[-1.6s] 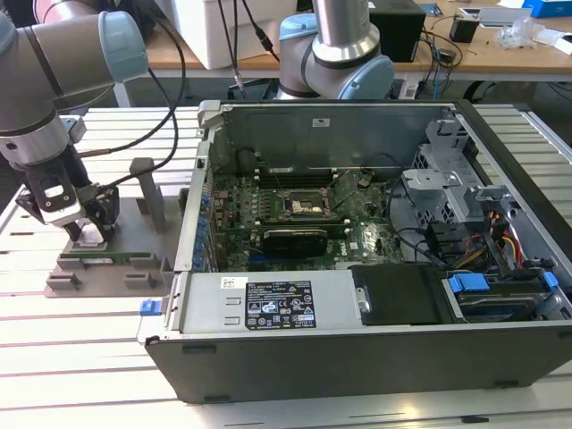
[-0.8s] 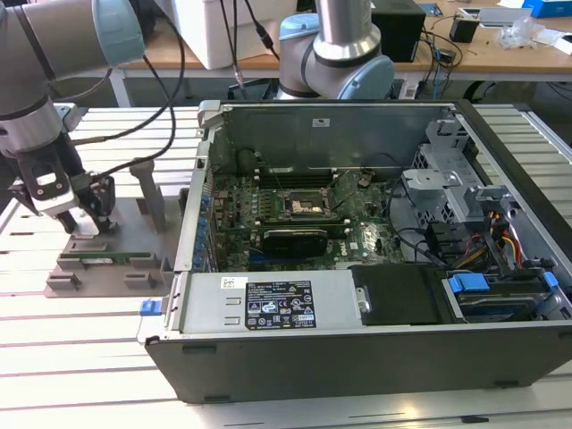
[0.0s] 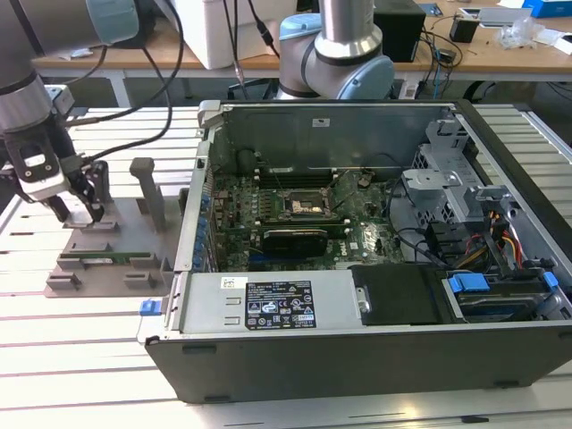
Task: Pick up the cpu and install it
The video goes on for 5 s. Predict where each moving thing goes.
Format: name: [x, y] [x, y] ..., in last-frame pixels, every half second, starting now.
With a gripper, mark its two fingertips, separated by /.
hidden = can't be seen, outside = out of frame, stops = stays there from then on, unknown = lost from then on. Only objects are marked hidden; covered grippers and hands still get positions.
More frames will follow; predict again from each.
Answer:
silver square CPU: [80, 217] [76, 212] [71, 203] [67, 195] [62, 187] [57, 179] [52, 170] [47, 161] [42, 151] [37, 141] [32, 132]
gripper: [94, 217]/[65, 217] [92, 212]/[62, 212] [88, 204]/[57, 204] [84, 196]/[52, 196] [79, 187]/[47, 187] [75, 179]/[42, 179] [71, 170]/[37, 170] [67, 162]/[33, 162] [63, 153]/[27, 153] [59, 145]/[22, 145] [50, 127]/[12, 126]

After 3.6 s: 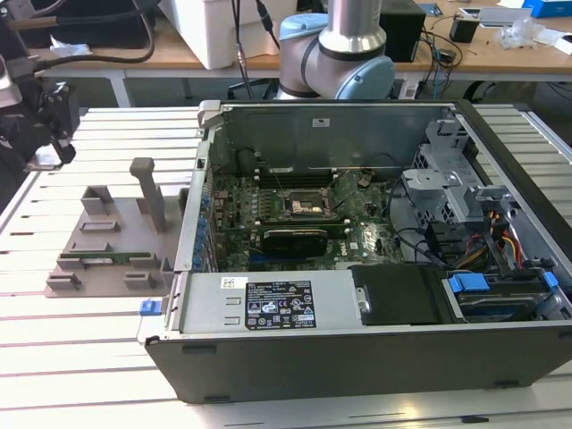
silver square CPU: [46, 159] [41, 149] [36, 139] [31, 130] [26, 120] [47, 119] [69, 119] [92, 119] [109, 119] [127, 118] [144, 118]
gripper: [66, 160]/[31, 159] [62, 152]/[26, 151] [57, 142]/[21, 142] [48, 123]/[10, 123] [48, 122]/[10, 121] [72, 122]/[34, 121] [91, 122]/[54, 121] [110, 121]/[73, 121] [135, 121]/[97, 121] [150, 121]/[113, 121] [164, 121]/[127, 121]

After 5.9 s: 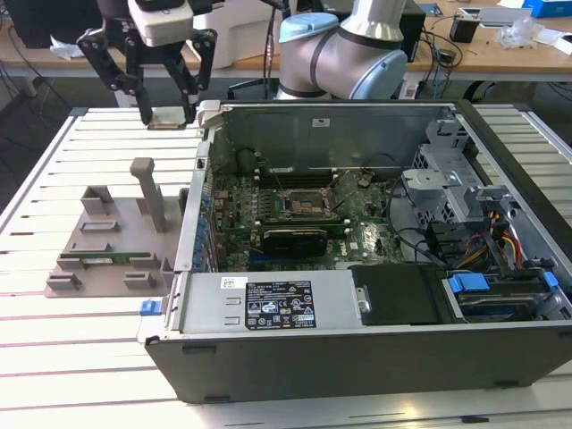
silver square CPU: [168, 117] [192, 117] [214, 116] [231, 116] [246, 116] [258, 117] [270, 117] [279, 118] [293, 121] [304, 126] [307, 133]
gripper: [194, 121]/[158, 120] [212, 121]/[175, 120] [235, 121]/[198, 120] [254, 120]/[218, 120] [268, 121]/[232, 120] [279, 121]/[244, 121] [290, 122]/[255, 122] [299, 123]/[264, 122] [309, 124]/[274, 123] [321, 130]/[287, 129] [323, 136]/[290, 136]

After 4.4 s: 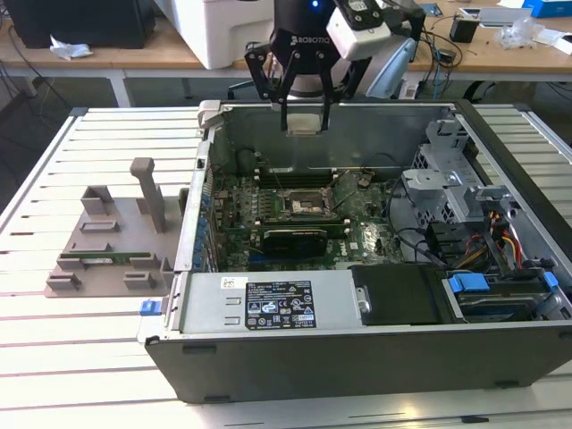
silver square CPU: [304, 124] [307, 131] [310, 138] [313, 145] [316, 152] [318, 156] [320, 161] [322, 166] [324, 171] [323, 173] [321, 174]
gripper: [321, 128]/[287, 128] [322, 134]/[289, 134] [325, 141]/[293, 141] [328, 149]/[296, 149] [331, 156]/[300, 156] [332, 160]/[302, 160] [334, 164]/[304, 164] [336, 170]/[306, 169] [337, 174]/[308, 174] [337, 178]/[308, 178] [332, 177]/[304, 177]

